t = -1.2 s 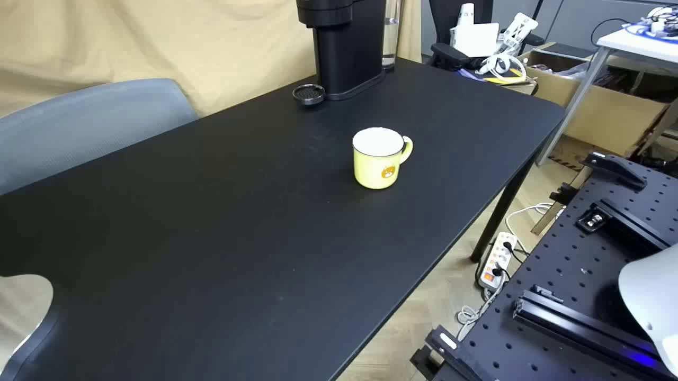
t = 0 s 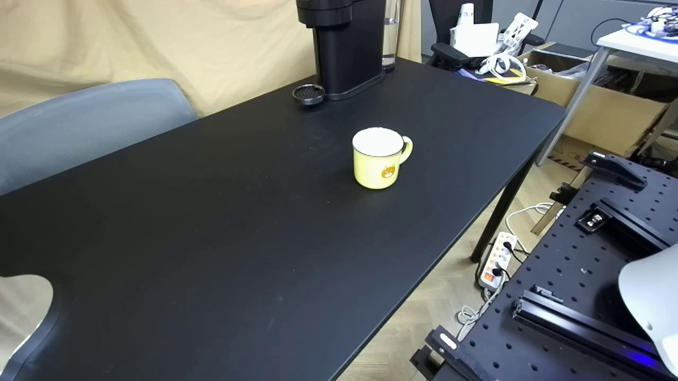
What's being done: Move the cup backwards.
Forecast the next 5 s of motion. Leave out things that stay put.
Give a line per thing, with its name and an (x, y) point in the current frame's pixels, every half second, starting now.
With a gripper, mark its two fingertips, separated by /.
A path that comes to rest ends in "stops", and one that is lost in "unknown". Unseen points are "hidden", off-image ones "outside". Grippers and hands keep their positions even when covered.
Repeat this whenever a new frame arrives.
yellow mug: (379, 158) (379, 158) (379, 158) (379, 158) (379, 158) (379, 158) (379, 158) (372, 149) (361, 139) (337, 136) (332, 135)
robot gripper: outside (398, 61)/(434, 41) (387, 83)/(422, 61) (369, 114)/(403, 91) (363, 134)/(390, 114) (362, 148)/(380, 134) (361, 162)/(370, 153) (356, 157)/(362, 150) (347, 146)/(352, 139) (320, 138)/(326, 131) (313, 137)/(323, 124)

